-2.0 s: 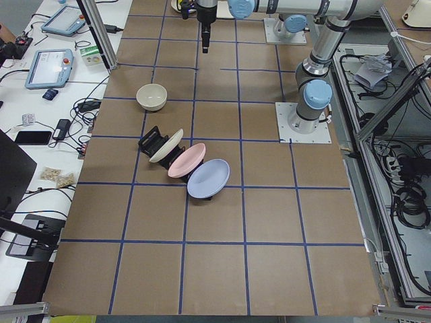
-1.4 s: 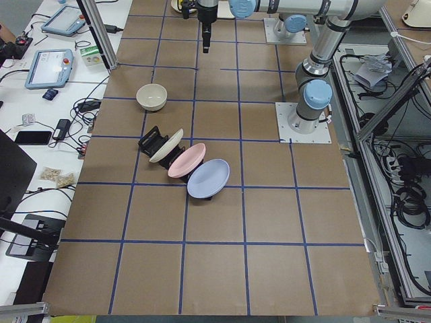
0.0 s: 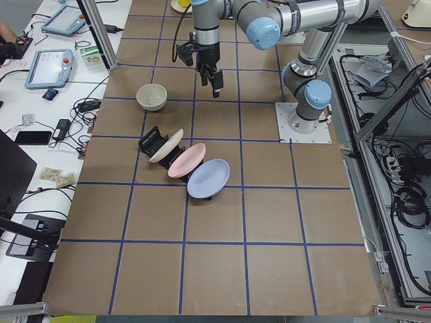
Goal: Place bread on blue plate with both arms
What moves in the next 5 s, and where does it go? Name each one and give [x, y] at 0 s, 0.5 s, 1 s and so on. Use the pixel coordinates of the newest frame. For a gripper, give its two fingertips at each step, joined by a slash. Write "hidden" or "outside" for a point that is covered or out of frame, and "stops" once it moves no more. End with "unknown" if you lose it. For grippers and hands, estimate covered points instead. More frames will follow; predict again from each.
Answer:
blue plate: [208, 178] [208, 178] [208, 178] [208, 178] [208, 178] [208, 178] [208, 180] [209, 182] [214, 177] [222, 169] [220, 143]
left gripper: [217, 98]/[205, 85] [228, 142]/[211, 130] [234, 179]/[216, 166] [233, 193]/[215, 179] [230, 194]/[213, 181] [228, 196]/[212, 183] [227, 194]/[216, 185] [226, 191]/[220, 186] [231, 184]/[227, 181] [240, 175]/[236, 172] [234, 151]/[231, 148]

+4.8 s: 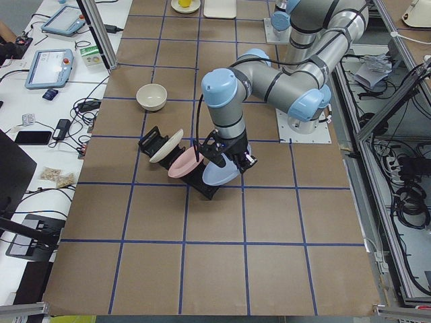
blue plate: [227, 164] [210, 111] [192, 57] [191, 47] [193, 54] [196, 62] stops
yellow ridged bread: hidden hidden hidden hidden hidden [207, 9] [205, 21] [202, 38] [200, 55] [200, 59] [200, 62]
left gripper: [245, 170]/[241, 166] [217, 123]/[215, 119] [189, 75]/[189, 72] [184, 67]/[185, 63] [186, 74]/[187, 70] [189, 81]/[190, 77] [190, 75]/[191, 71] [190, 62]/[191, 57] [191, 50]/[191, 44] [196, 49]/[195, 43] [200, 47]/[200, 43]
right gripper: outside outside outside outside outside [207, 11]/[206, 7] [206, 23]/[205, 18] [203, 40]/[202, 36] [200, 57]/[200, 52] [200, 61]/[199, 56] [200, 64]/[199, 59]

